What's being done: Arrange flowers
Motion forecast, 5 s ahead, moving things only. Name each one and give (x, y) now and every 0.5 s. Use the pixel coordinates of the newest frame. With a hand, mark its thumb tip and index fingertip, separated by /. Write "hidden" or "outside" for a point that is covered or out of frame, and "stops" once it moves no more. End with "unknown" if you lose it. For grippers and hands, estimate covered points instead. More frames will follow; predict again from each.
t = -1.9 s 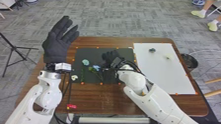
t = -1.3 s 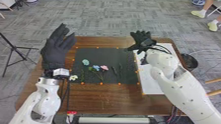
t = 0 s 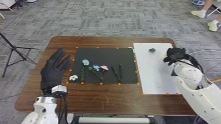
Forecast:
cream white flower head: (167, 57) (164, 55) (162, 55) (161, 58) (151, 61) (133, 60) (116, 59) (111, 59) (114, 57) (113, 56) (116, 62)
right robot hand: (164, 61)/(168, 52) (162, 58)/(166, 48) (161, 57)/(164, 45) (162, 62)/(164, 52) (152, 65)/(153, 55) (136, 64)/(136, 55) (119, 63)/(118, 54) (115, 62)/(114, 54) (116, 61)/(117, 52) (115, 61)/(117, 51) (115, 61)/(118, 51)

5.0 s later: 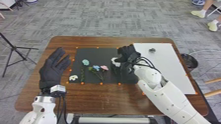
dark blue flower head: (152, 50) hidden hidden hidden (136, 65) (130, 66) (128, 69) stops
left robot hand: (70, 61)/(69, 55) (70, 62)/(68, 55) (71, 62)/(69, 56) (72, 62)/(70, 56) (73, 62)/(72, 56) (74, 61)/(72, 56) (74, 61)/(73, 55) (76, 64)/(74, 58) (80, 64)/(78, 57) (84, 64)/(81, 56) (86, 65)/(84, 58)
right robot hand: (115, 61)/(118, 51) (133, 53)/(135, 39) (134, 58)/(135, 46) (135, 62)/(134, 54) (134, 66)/(133, 59) (128, 66)/(127, 59) (125, 66)/(125, 57) (147, 57)/(143, 44) (160, 55)/(158, 38) (160, 57)/(161, 39) (160, 59)/(161, 42)

